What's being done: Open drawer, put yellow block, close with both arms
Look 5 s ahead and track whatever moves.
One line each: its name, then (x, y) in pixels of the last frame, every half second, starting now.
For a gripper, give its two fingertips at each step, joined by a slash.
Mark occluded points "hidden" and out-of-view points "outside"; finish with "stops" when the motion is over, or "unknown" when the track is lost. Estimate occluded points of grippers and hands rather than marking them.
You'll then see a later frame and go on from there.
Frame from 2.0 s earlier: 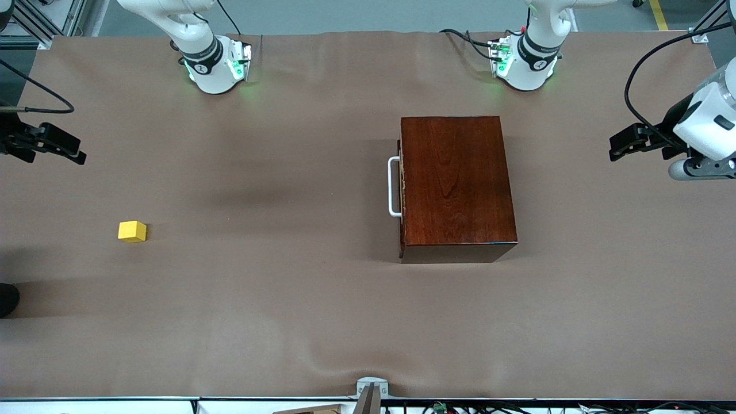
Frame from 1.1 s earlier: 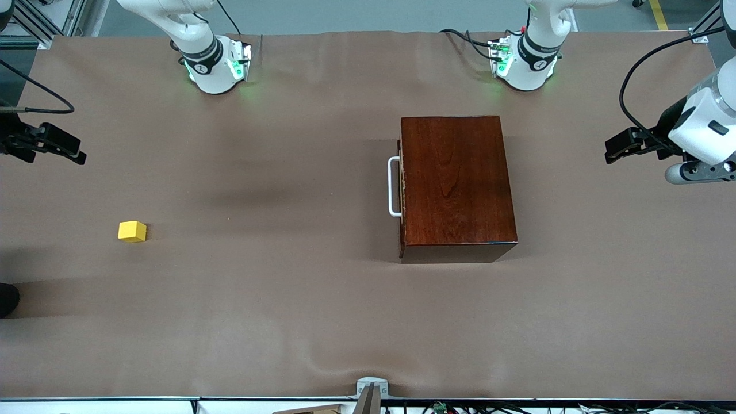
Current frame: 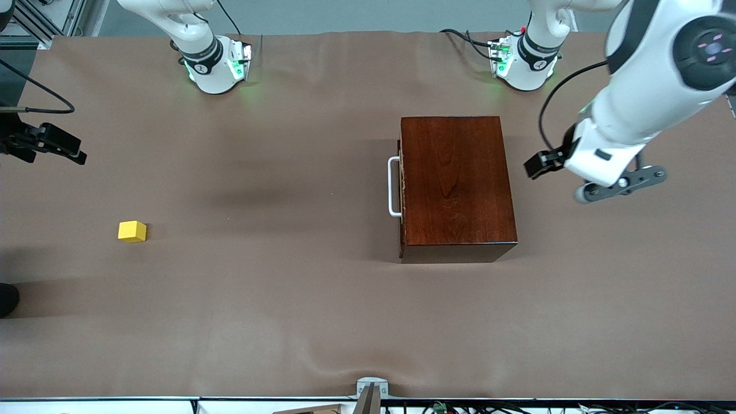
robot's left gripper: (536, 174)/(579, 162) (506, 180)/(548, 165) (453, 184)/(492, 166) (383, 185)/(420, 170) (355, 182)/(391, 172) (351, 183)/(385, 176) (355, 186)/(387, 179) (360, 188)/(392, 181) stops

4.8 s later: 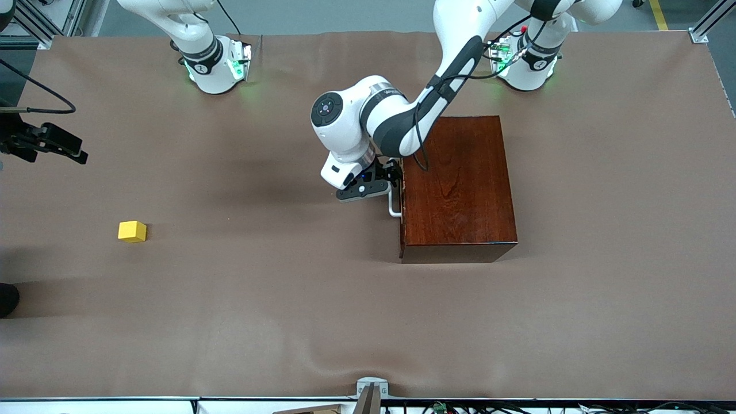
wooden drawer with white handle: (446, 187) (446, 187) (445, 187) (439, 187) (432, 187) (424, 187) (416, 188) (409, 189) (404, 189) (400, 189) (398, 190)
robot's left gripper: (363, 191)/(394, 185) (362, 193)/(392, 186) (360, 193)/(391, 187) (354, 194)/(385, 187) (346, 193)/(377, 187) (337, 193)/(369, 187) (328, 193)/(360, 187) (323, 194)/(355, 189) (315, 190)/(348, 187) (309, 191)/(341, 189) (308, 191)/(341, 189)

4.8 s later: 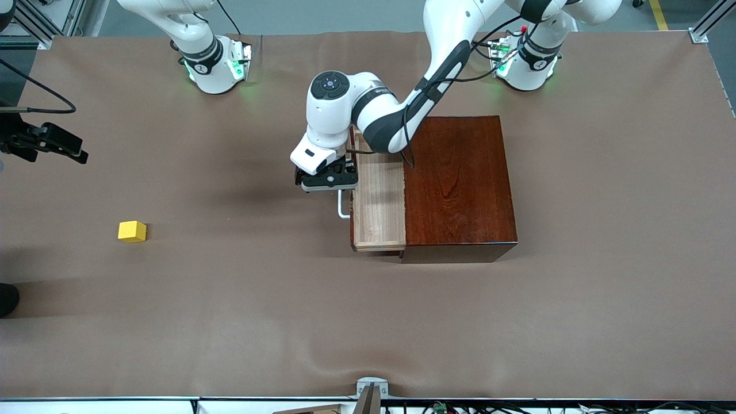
yellow block: (132, 231) (132, 231) (132, 231) (132, 231) (132, 231) (132, 231) (132, 231) (132, 231) (111, 231) (67, 207) (153, 200)
robot's left gripper: (309, 191)/(341, 189) (303, 190)/(337, 188) (307, 188)/(343, 185) (345, 208)/(383, 199) (436, 233)/(474, 219) (533, 227)/(572, 215) (579, 204)/(622, 199) (601, 170)/(646, 172) (622, 159)/(671, 160) (627, 168)/(676, 169) (645, 170)/(695, 170)
robot's right gripper: (37, 157)/(84, 159) (37, 157)/(84, 159) (11, 159)/(58, 160) outside/(16, 170) (44, 213)/(83, 208) (95, 223)/(128, 219) (111, 233)/(141, 230) (120, 233)/(143, 231) (114, 234)/(132, 231) (53, 209)/(76, 205) (142, 200)/(166, 200)

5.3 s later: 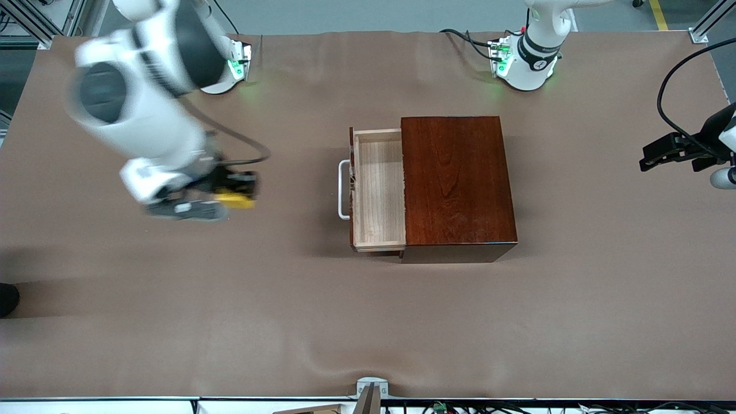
yellow block: (236, 197) (327, 199) (370, 206) (372, 213) stops
robot's left gripper: (646, 166)/(696, 166) (650, 163)/(701, 163) (652, 163)/(703, 162) (653, 163)/(704, 162) (651, 164)/(702, 163) (649, 164)/(699, 164) (609, 166)/(657, 162) (567, 164)/(614, 159) (518, 170)/(560, 156) (468, 175)/(503, 152) (410, 174)/(435, 144)
robot's right gripper: (229, 193)/(253, 195) (335, 188)/(357, 191) (361, 206)/(382, 209) (363, 212)/(383, 215) (363, 213)/(387, 217) (355, 199)/(389, 205) (300, 173)/(341, 181) (161, 168)/(206, 170) (60, 168)/(108, 167) (30, 163)/(77, 164) (31, 162)/(78, 163)

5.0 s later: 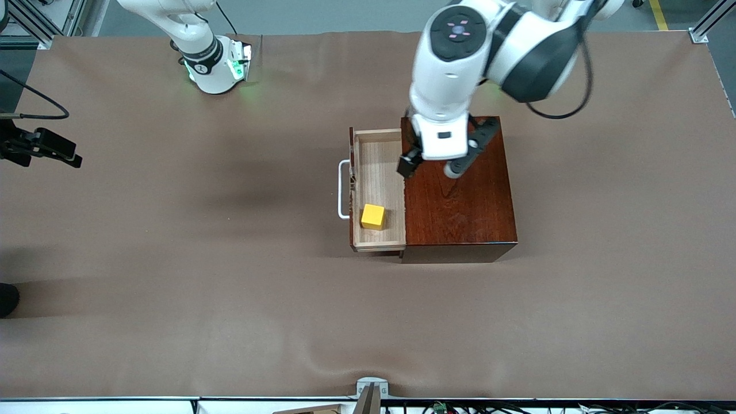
robot's left gripper: (411, 174)/(436, 144) (376, 179)/(391, 146) (355, 188)/(356, 154) (333, 206)/(332, 174) (329, 211)/(328, 179) (324, 209)/(326, 178) (328, 202)/(331, 172) (342, 196)/(344, 165) stops

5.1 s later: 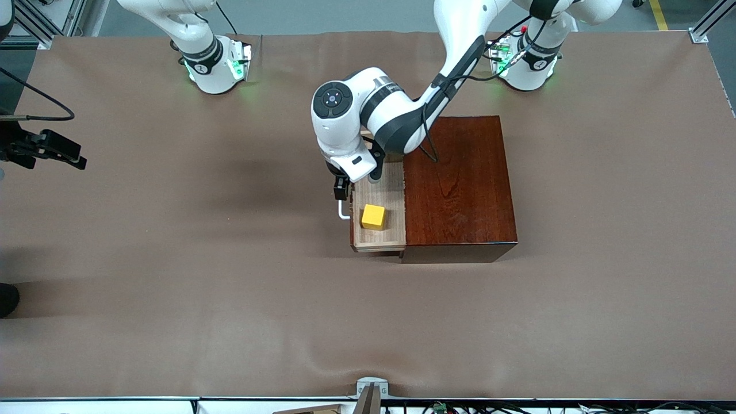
yellow block: (373, 216) (383, 216) (393, 216) (403, 215) hidden hidden hidden hidden hidden hidden hidden
wooden drawer with white handle: (398, 190) (408, 189) (419, 188) (429, 188) (444, 187) stops
robot's left gripper: (345, 195)/(349, 165) (357, 194)/(359, 163) (366, 192)/(369, 161) (378, 191)/(382, 160) (398, 191)/(400, 159) (398, 187)/(400, 155) (389, 179)/(391, 145) (429, 190)/(431, 151) (499, 224)/(503, 182) (558, 237)/(565, 194) (622, 225)/(639, 185)

